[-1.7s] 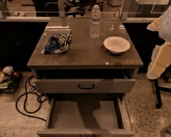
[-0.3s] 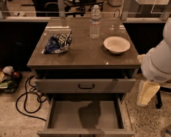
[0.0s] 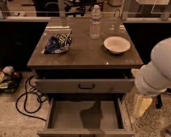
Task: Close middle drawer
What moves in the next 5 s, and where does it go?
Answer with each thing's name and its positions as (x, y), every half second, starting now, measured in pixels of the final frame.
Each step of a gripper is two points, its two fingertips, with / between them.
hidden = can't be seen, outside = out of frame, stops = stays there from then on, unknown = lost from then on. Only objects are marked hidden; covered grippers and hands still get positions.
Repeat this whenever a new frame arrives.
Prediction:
robot gripper: (132, 70)/(136, 116) (131, 83)/(134, 127) (130, 89)/(132, 128) (128, 93)/(131, 122) (127, 103)/(128, 110) (128, 107)/(128, 109) (127, 117)/(128, 119) (124, 130)/(125, 132) outside outside outside

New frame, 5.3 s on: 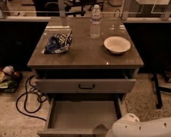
gray drawer with black handle: (85, 116) (85, 116) (85, 116) (85, 114) (85, 113) (86, 108) (86, 105) stops
robot gripper: outside outside outside (98, 133)/(99, 135) (97, 131)/(98, 132) (96, 125)/(97, 126) (96, 121)/(96, 123) (95, 120)/(96, 122) (96, 120)/(96, 122) stops

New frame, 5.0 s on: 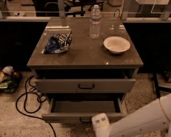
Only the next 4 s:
gray drawer with black handle: (85, 105) (86, 103) (86, 100) (86, 99) (86, 97) (86, 95) stops
robot gripper: (97, 120)/(98, 122) (97, 117)/(98, 119) (98, 113)/(98, 115) (98, 110)/(99, 112) (98, 107)/(99, 109) (99, 105)/(100, 106) stops

